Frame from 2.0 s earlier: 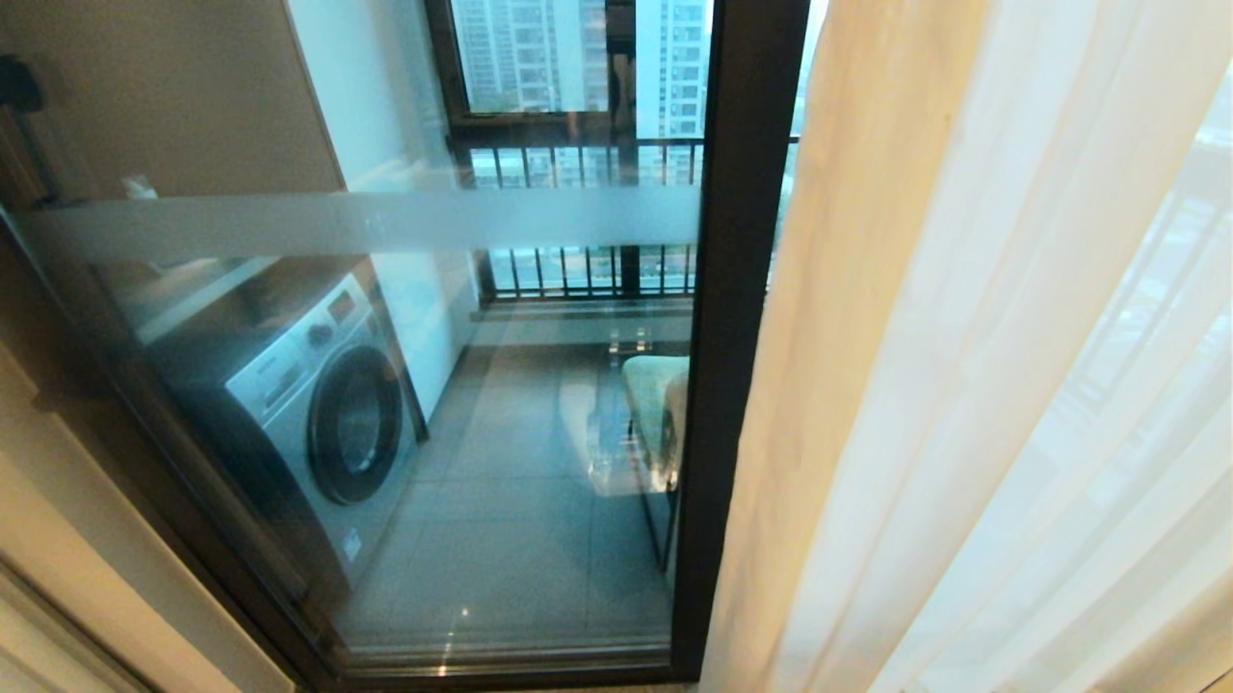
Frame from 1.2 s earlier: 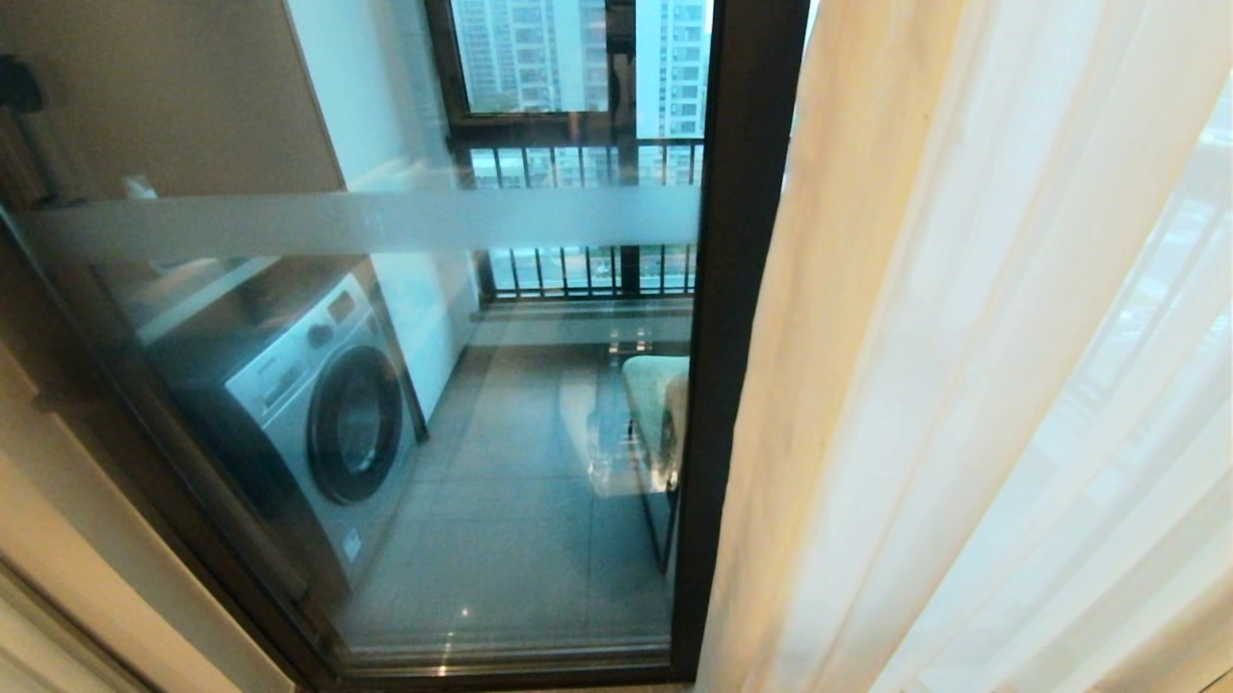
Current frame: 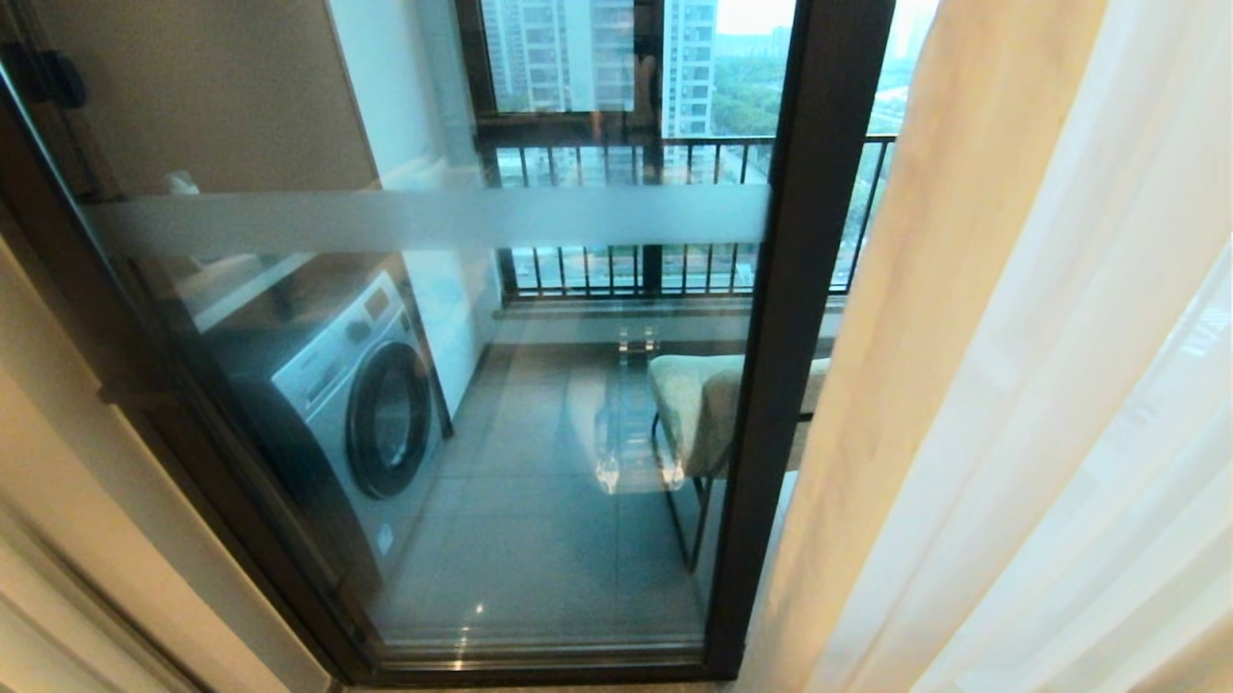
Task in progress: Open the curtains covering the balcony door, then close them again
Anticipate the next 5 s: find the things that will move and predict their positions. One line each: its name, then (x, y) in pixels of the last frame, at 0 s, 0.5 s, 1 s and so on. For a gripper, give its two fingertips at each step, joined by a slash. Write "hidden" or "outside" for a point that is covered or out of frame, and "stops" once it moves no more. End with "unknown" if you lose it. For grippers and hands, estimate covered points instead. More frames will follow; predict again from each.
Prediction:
sheer cream curtain: (64, 626) (76, 599) (88, 573) (100, 548) (111, 524) (116, 510) stops

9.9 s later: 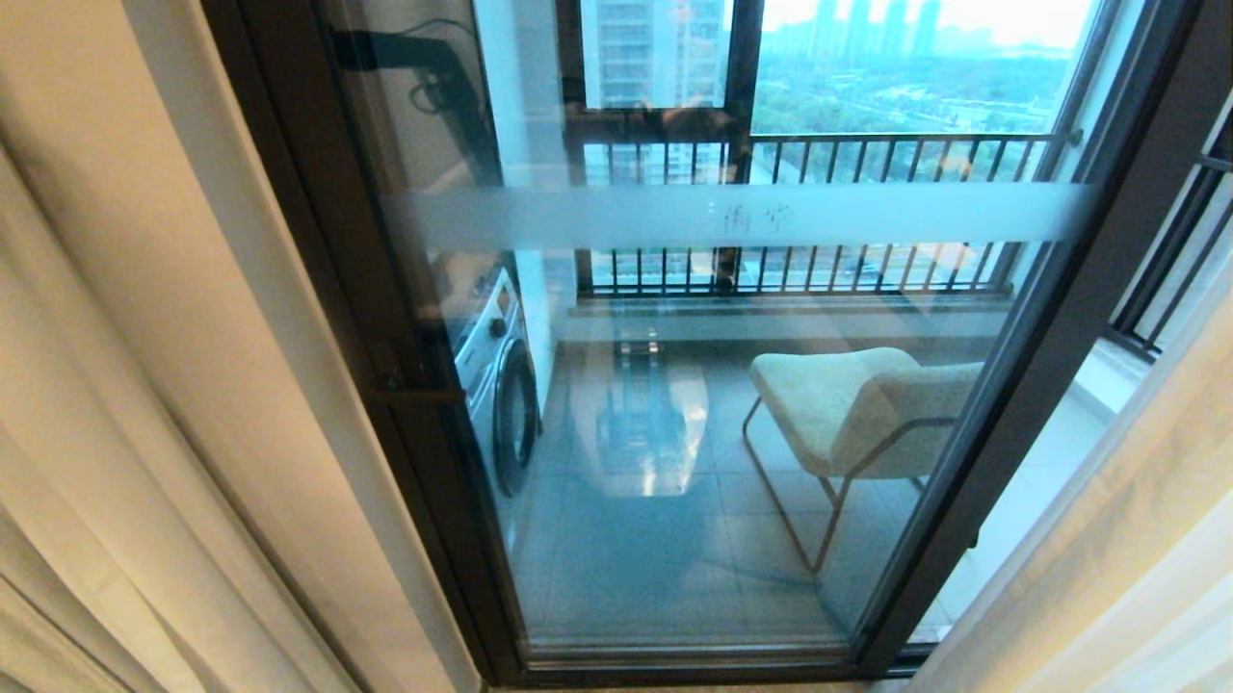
sheer cream curtain: (116, 506) (116, 506) (116, 506) (116, 504) (118, 498) (124, 486) (140, 461) (155, 439) (161, 428) stops

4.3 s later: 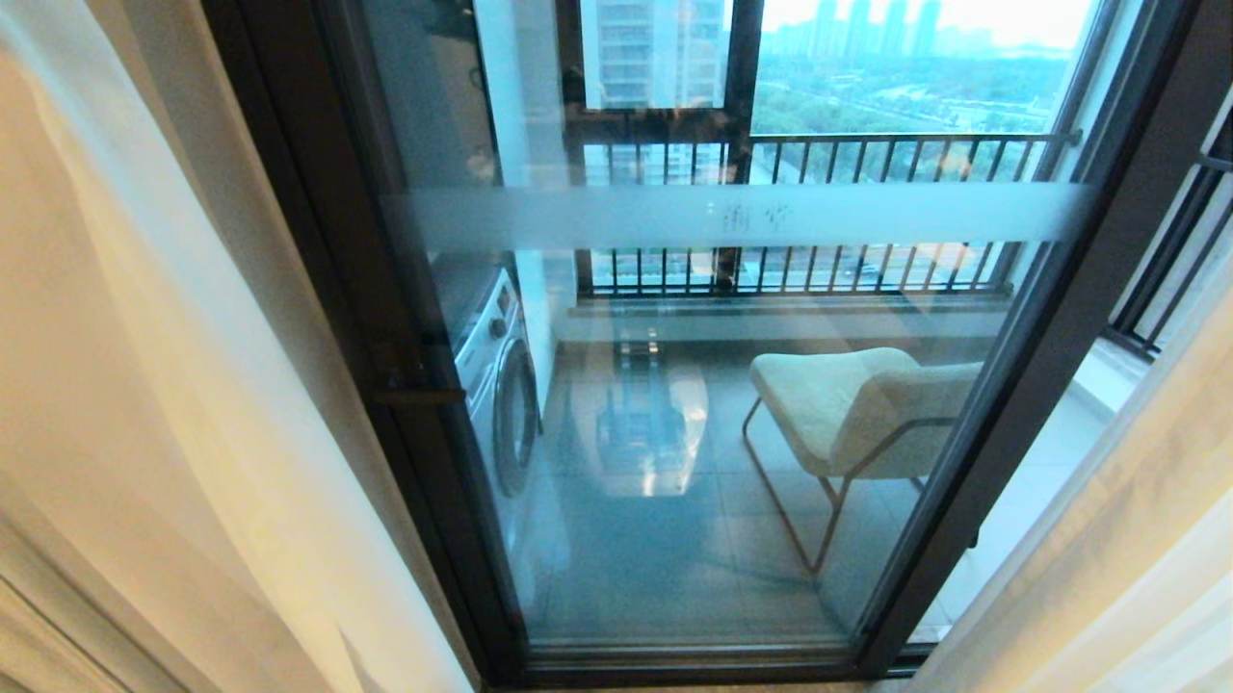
robot's left gripper: outside outside outside outside outside outside (26, 2)/(30, 0) outside outside stops

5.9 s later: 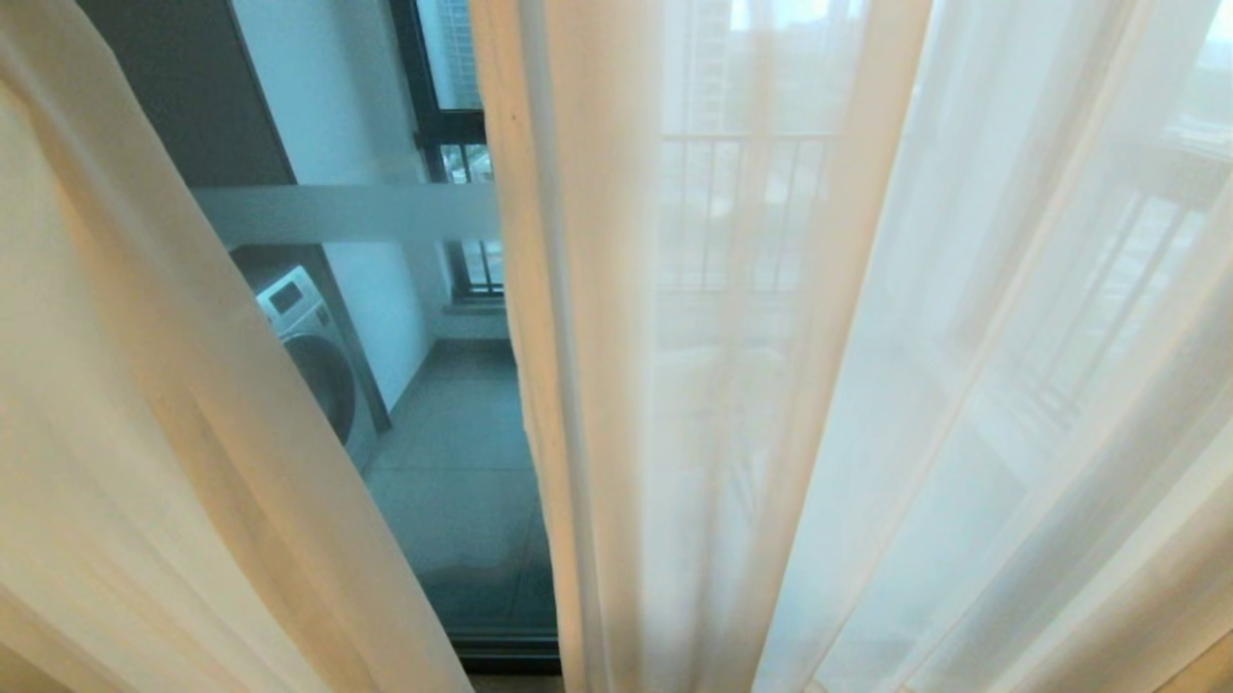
sheer cream curtain: (164, 433) (164, 431) (168, 424) (206, 382) (307, 353) (397, 341) (410, 340) (389, 343) (362, 345) (337, 346) (375, 343)
robot's left gripper: outside outside outside outside outside outside (840, 47)/(845, 46) (774, 19)/(779, 18) outside outside outside

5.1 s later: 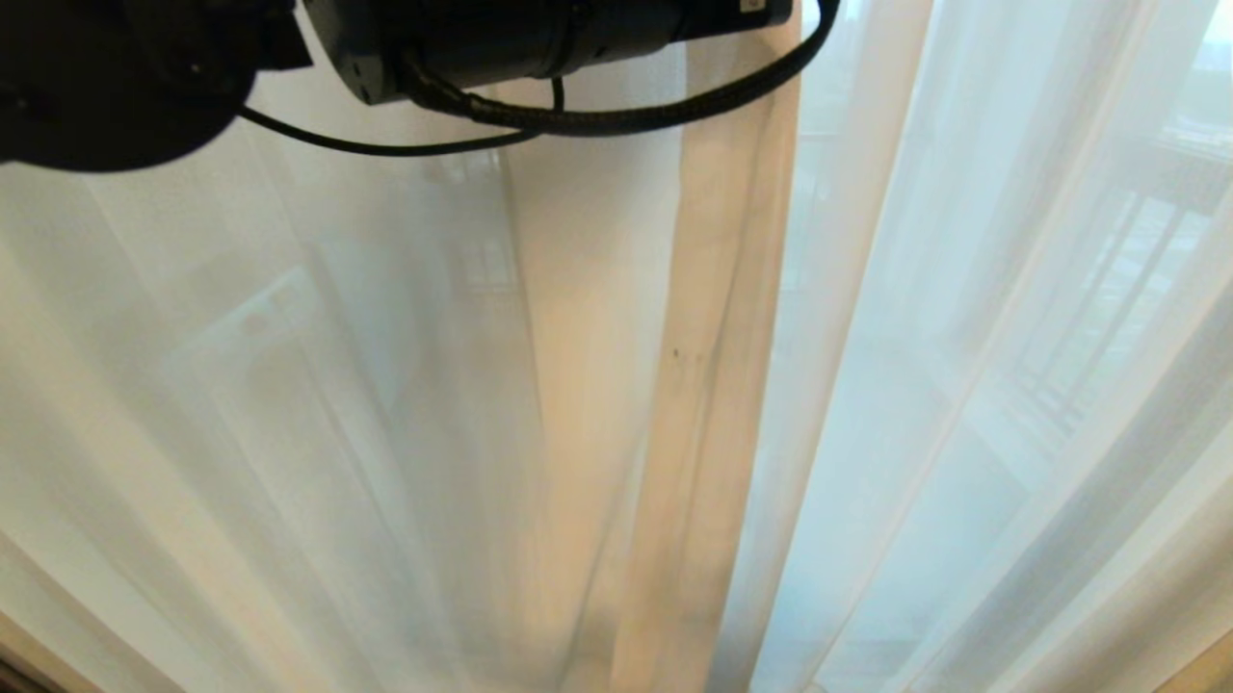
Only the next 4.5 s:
sheer cream curtain: (381, 343) (387, 343) (361, 345) (309, 353) (270, 361) (248, 366) (234, 371) stops
robot's left gripper: outside (789, 1)/outside (677, 25)/(784, 5) (508, 129)/(630, 132) (312, 252)/(438, 270) (231, 337)/(270, 343) (115, 418)/(120, 418) outside/(1, 522) outside (21, 670)/(26, 670)

